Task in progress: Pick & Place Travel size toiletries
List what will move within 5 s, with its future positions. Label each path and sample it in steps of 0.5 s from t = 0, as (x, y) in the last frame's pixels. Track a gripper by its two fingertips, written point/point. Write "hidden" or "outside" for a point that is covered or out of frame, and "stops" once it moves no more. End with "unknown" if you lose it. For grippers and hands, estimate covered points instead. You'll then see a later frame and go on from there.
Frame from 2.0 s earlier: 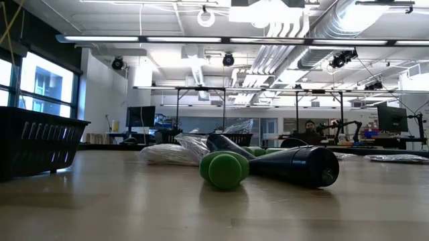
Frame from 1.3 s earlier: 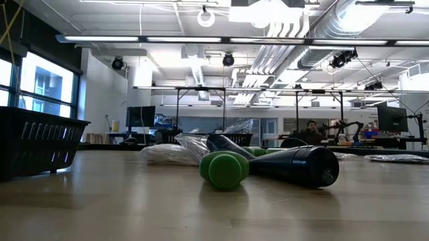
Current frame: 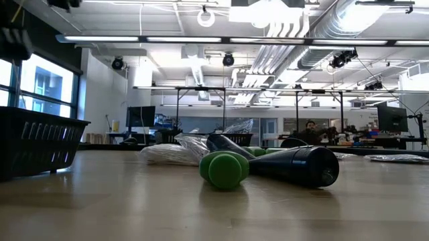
robot's left gripper: outside (95, 59)/(95, 59) (140, 98)/(140, 98) (146, 129)/(146, 129) (160, 132)/(160, 132) (162, 125)/(162, 125) (179, 78)/(179, 78) (187, 60)/(187, 60) (187, 55)/(187, 55) (184, 68)/(184, 68) (181, 72)/(181, 72)
robot's right gripper: outside outside outside outside outside outside outside outside (278, 41)/(278, 41) (303, 90)/(303, 90) (325, 116)/(326, 116)

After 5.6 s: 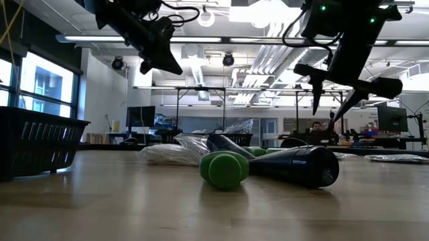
robot's right gripper: (316, 114)/(335, 119) (317, 120)/(335, 124) (312, 133)/(329, 137) (311, 132)/(311, 132) (326, 150)/(326, 150) (312, 155)/(312, 155) (294, 152)/(294, 152) (309, 138)/(309, 138) (312, 138)/(312, 138) (315, 130)/(315, 130) (324, 133)/(324, 133)

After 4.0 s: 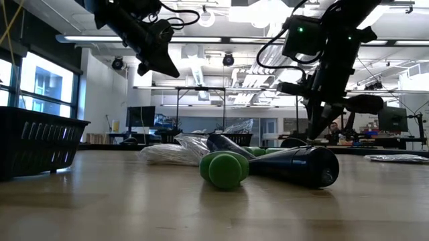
black item in clear plastic bag: hidden hidden hidden hidden hidden hidden hidden hidden hidden (273, 148) (255, 120)
robot's right gripper: (312, 138)/(312, 138) (315, 130)/(315, 130) (324, 133)/(324, 133) (328, 134)/(328, 134) (327, 135)/(335, 136) (311, 145)/(327, 151) (308, 151)/(322, 159) (300, 148)/(312, 157) (287, 148)/(291, 152) (281, 141)/(281, 141) (257, 93)/(257, 93)

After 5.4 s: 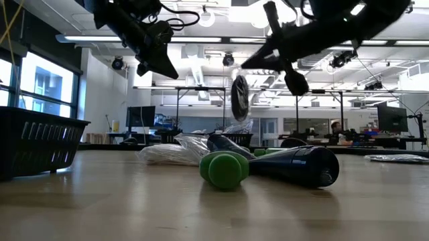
black item in clear plastic bag: (240, 98) (233, 87) (233, 91) (231, 86) (234, 108) (237, 130) (238, 135) stops
robot's right gripper: (241, 66)/(241, 66) (236, 62)/(236, 62) (236, 69)/(236, 69) (228, 58)/(228, 58) (230, 93)/(230, 93) (234, 97)/(238, 100) (242, 66)/(247, 71) (249, 69)/(251, 71) (239, 52)/(240, 54) (239, 51)/(240, 52) (259, 61)/(260, 61)

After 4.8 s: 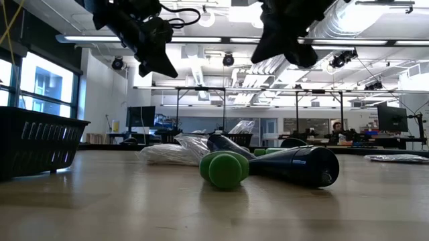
green travel bottle: (281, 156) (281, 156) (281, 156) (281, 156) (281, 156) (281, 156) (281, 156) (281, 156) (279, 154) (263, 123) (225, 63)
robot's left gripper: (175, 76)/(175, 76) (182, 68)/(182, 68) (199, 27)/(199, 27) (198, 26)/(198, 26) (198, 23)/(198, 23) (197, 21)/(197, 21) (195, 18)/(195, 18) outside (142, 12)/(142, 12) (123, 28)/(123, 28) (134, 34)/(134, 34)
robot's right gripper: (253, 61)/(253, 61) (264, 57)/(264, 57) (265, 57)/(265, 57) (277, 92)/(276, 98) (286, 140)/(286, 141) (291, 159)/(291, 157) (290, 171)/(290, 167) (288, 170)/(288, 167) (283, 168)/(284, 166) (262, 131)/(264, 133) (215, 59)/(221, 69)

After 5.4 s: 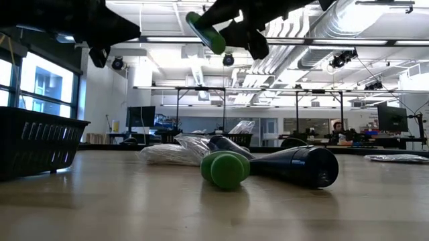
green travel bottle: (206, 33) (205, 31) (204, 29) (204, 28) (204, 24) (204, 29) (204, 29) (204, 29) (205, 29) (205, 28) (203, 23)
robot's left gripper: (142, 33)/(141, 29) (162, 27)/(159, 3) (199, 23)/outside (206, 25)/outside (206, 18)/outside (206, 12)/outside (206, 20)/(204, 2) (206, 20)/(205, 6) (206, 18)/(205, 8) (206, 18)/(205, 8) (201, 8)/outside
robot's right gripper: (197, 27)/(203, 41) (196, 25)/(202, 39) (195, 23)/(201, 38) (195, 22)/(201, 37) (195, 20)/(201, 35) (195, 23)/(201, 37) (195, 23)/(201, 37) (195, 22)/(201, 37) (195, 22)/(201, 37) (195, 19)/(201, 37) (215, 5)/(221, 34)

